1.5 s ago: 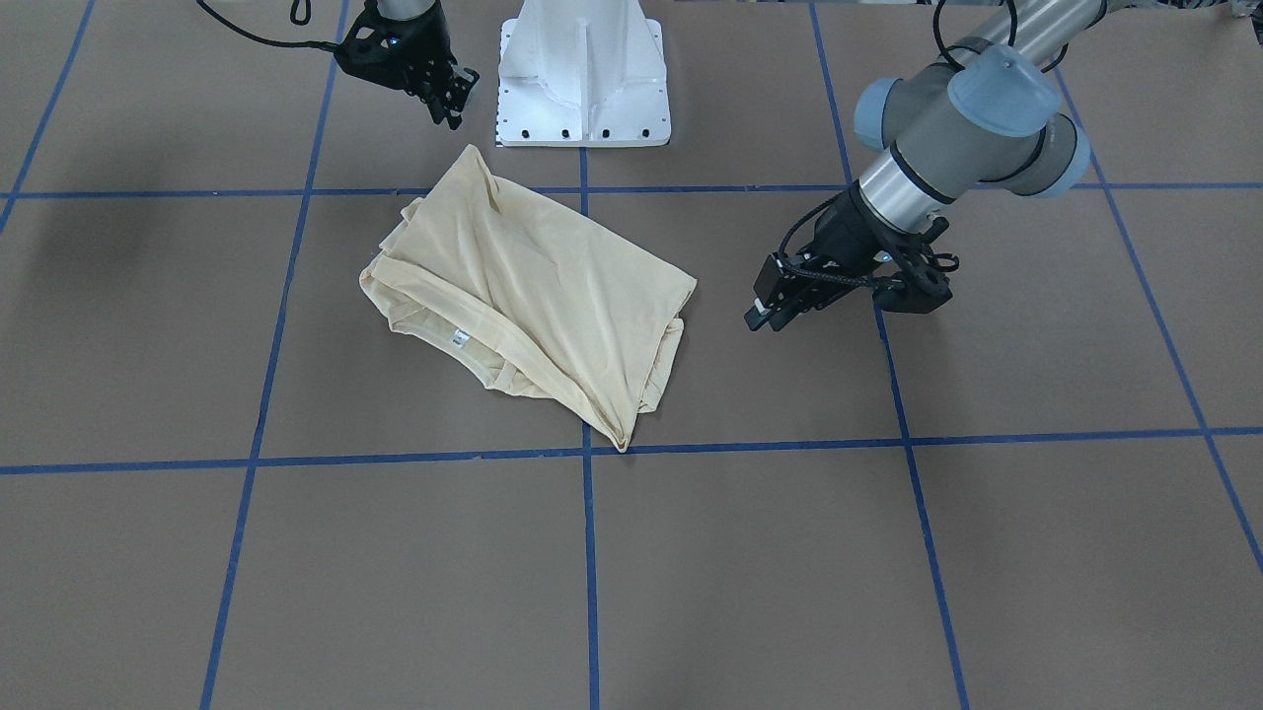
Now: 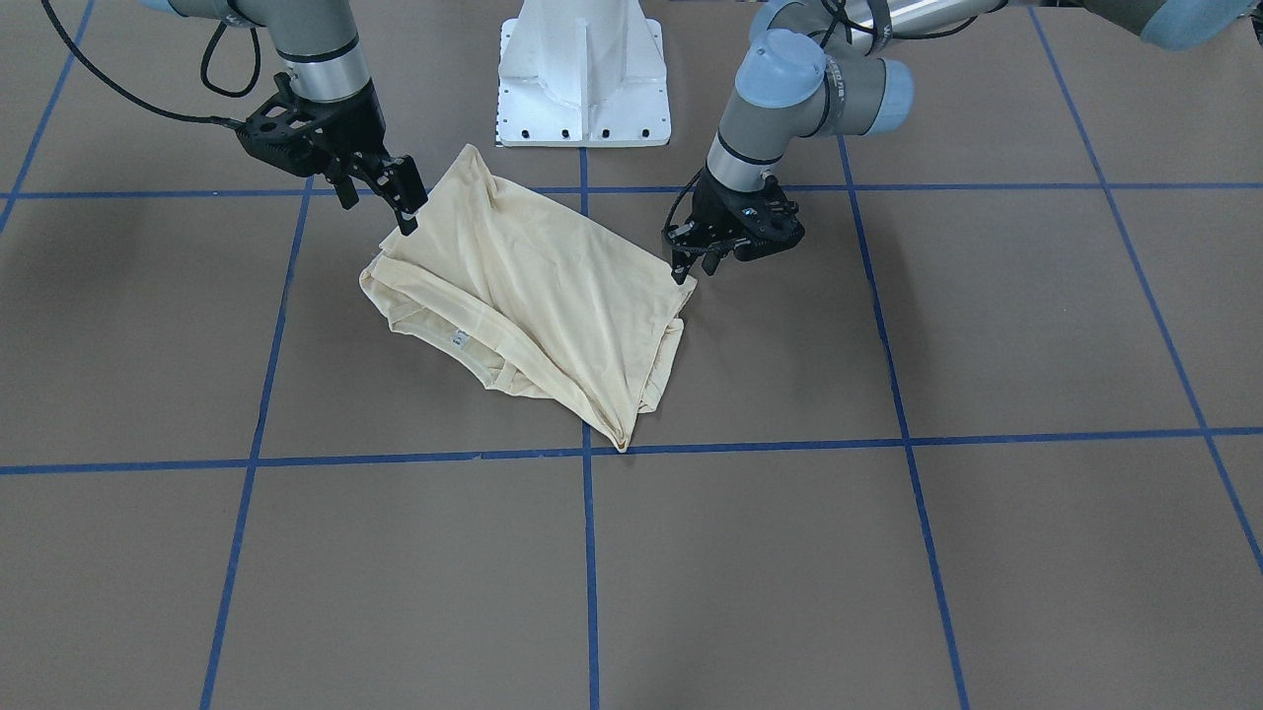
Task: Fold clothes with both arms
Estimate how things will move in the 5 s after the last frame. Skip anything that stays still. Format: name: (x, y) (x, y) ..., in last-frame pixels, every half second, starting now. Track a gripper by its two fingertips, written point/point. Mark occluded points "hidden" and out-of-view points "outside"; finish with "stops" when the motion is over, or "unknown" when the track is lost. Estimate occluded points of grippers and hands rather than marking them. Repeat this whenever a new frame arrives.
cream T-shirt: (535, 298) (535, 298) (535, 298) (535, 298) (548, 306) (572, 322) (620, 353) (667, 384) (701, 406) stops
robot's left gripper: (704, 274)/(676, 282) (700, 278)/(670, 287) (698, 281)/(673, 289) (696, 283)/(674, 290) (693, 291)/(692, 291) (746, 346)/(745, 346) (845, 458)/(845, 458) (871, 499)/(855, 505) (872, 488)/(851, 496) (880, 487)/(859, 496) (886, 488)/(864, 497)
robot's right gripper: (409, 233)/(355, 209) (407, 236)/(352, 212) (404, 240)/(349, 216) (402, 243)/(348, 218) (400, 245)/(347, 220) (400, 247)/(346, 222) (427, 255)/(373, 230) (499, 275)/(451, 247) (556, 281)/(515, 254) (592, 282)/(555, 253) (598, 290)/(562, 259)

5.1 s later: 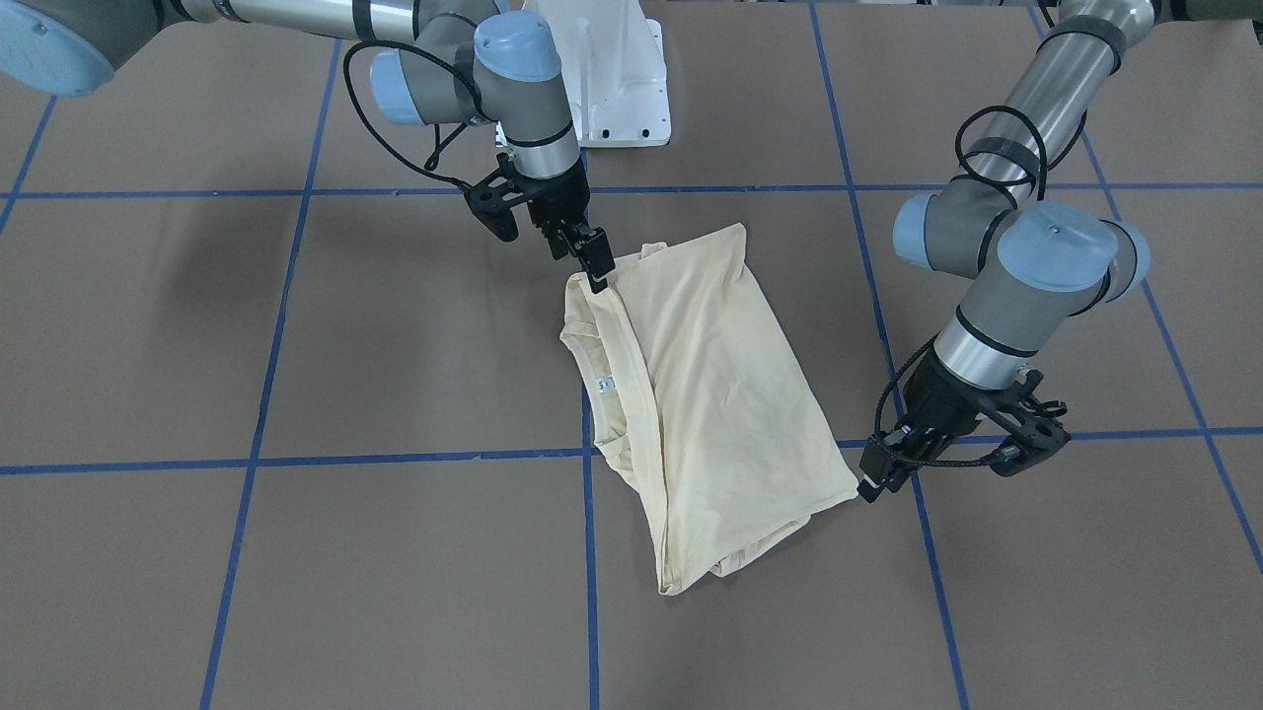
cream T-shirt: (701, 406) (701, 406) (701, 406) (701, 406) (701, 406) (701, 406) (694, 397) (681, 378) (667, 354) (658, 341) (656, 340)
robot's left gripper: (886, 488)/(864, 497) (886, 489)/(864, 498) (886, 489)/(864, 498) (886, 489)/(864, 498) (885, 489)/(864, 498) (884, 489)/(862, 497) (882, 488)/(860, 497) (854, 436)/(834, 444) (804, 284)/(786, 290) (754, 206)/(723, 219) (732, 175)/(704, 193)
robot's right gripper: (599, 290)/(563, 259) (600, 292)/(563, 260) (600, 294)/(566, 265) (600, 294)/(570, 268) (598, 293)/(571, 270) (588, 284)/(584, 280) (588, 274)/(587, 273) (577, 238)/(576, 236) (569, 195)/(567, 194) stops

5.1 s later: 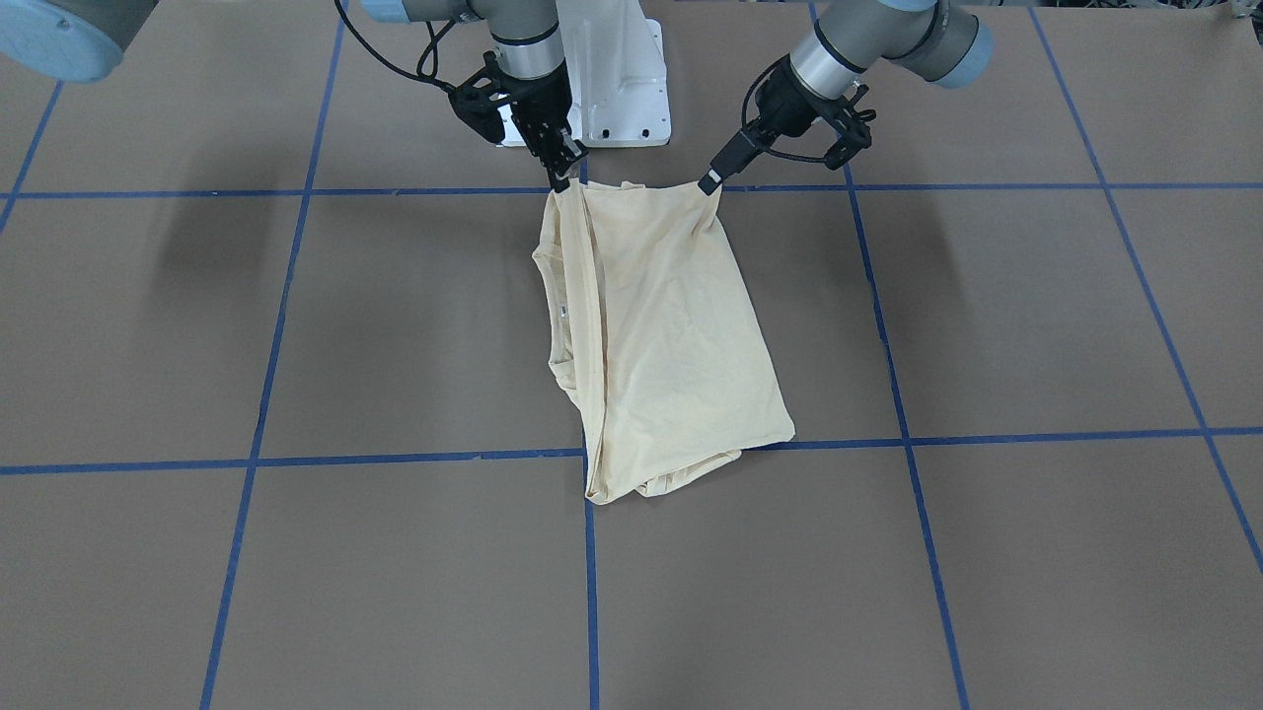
cream T-shirt: (655, 339) (655, 339) (655, 338) (654, 333) (649, 315) (643, 298) (643, 291) (657, 320) (670, 349) (677, 369) (677, 370)
robot's left gripper: (731, 173)/(702, 192) (717, 169)/(692, 193) (712, 177)/(692, 197) (698, 182)/(697, 183) (677, 127)/(677, 127) (679, 101)/(679, 101) (710, 144)/(710, 144) (741, 261)/(741, 261) (788, 361)/(788, 361) (808, 398)/(799, 407) (856, 414)/(829, 435)
robot's right gripper: (562, 190)/(560, 189) (563, 188)/(561, 187) (562, 188)/(561, 187) (560, 188)/(559, 187) (553, 167)/(552, 166) (550, 144)/(548, 143) (558, 198)/(556, 197) (605, 320)/(604, 318) (618, 419)/(617, 417) (634, 455)/(622, 442) (622, 520)/(572, 471)

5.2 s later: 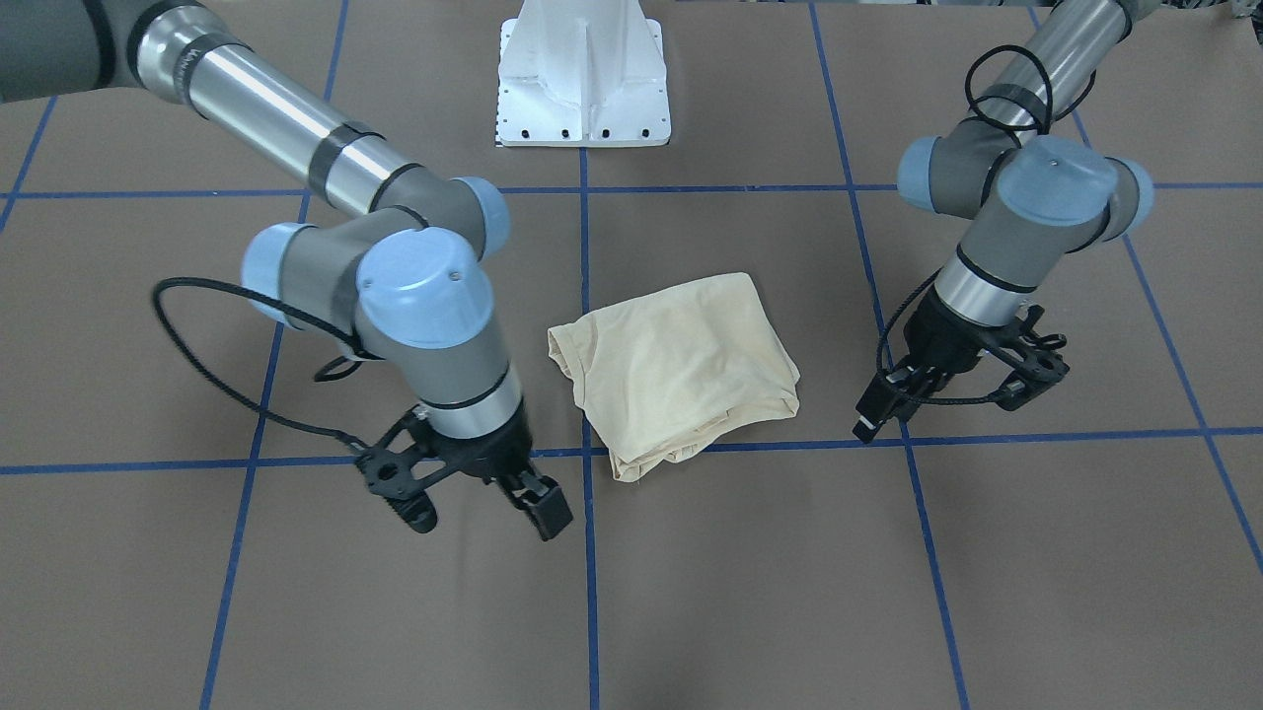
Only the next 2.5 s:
robot's left gripper: (895, 420)/(861, 438) (1104, 399)/(1035, 394) outside/(1238, 361) outside outside outside
robot's right gripper: (549, 531)/(494, 481) (267, 480)/(192, 444) outside outside outside outside

